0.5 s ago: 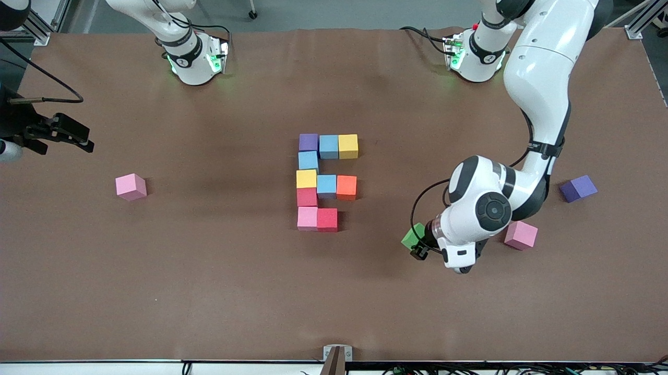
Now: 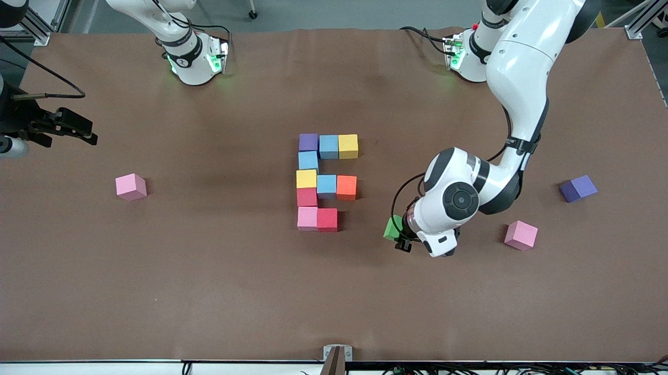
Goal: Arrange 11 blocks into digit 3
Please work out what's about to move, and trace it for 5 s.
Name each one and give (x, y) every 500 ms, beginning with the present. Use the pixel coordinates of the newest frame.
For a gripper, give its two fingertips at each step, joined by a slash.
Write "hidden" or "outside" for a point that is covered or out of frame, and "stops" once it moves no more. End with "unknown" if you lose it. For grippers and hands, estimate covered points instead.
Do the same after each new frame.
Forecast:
green block: (396, 229) (380, 226) (364, 222) (351, 220) stops
robot's left gripper: (398, 241)/(403, 223) (378, 227)/(377, 209) (367, 228)/(364, 212) (355, 228)/(352, 212) (354, 230)/(351, 214) (352, 228)/(350, 212) (351, 228)/(349, 212) (350, 230)/(348, 213) (349, 236)/(348, 210) (352, 240)/(357, 212) (427, 236)/(446, 207)
robot's right gripper: (54, 144)/(96, 141) (53, 145)/(95, 143) (55, 146)/(97, 143) (60, 147)/(102, 143) (59, 147)/(101, 143) (68, 146)/(111, 142) stops

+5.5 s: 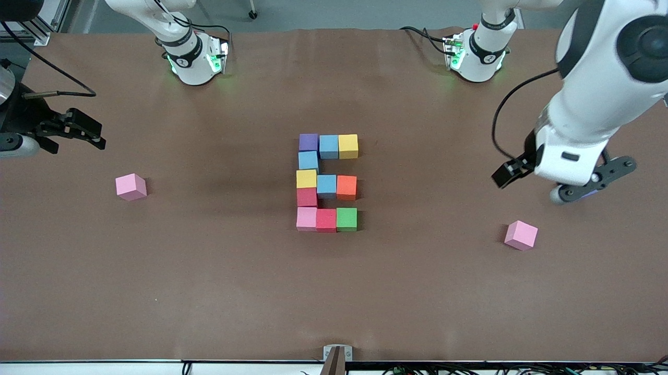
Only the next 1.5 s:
robot's left gripper: (501, 184)/(539, 165) (561, 136)/(608, 127) (563, 135)/(606, 130) (555, 122)/(598, 120)

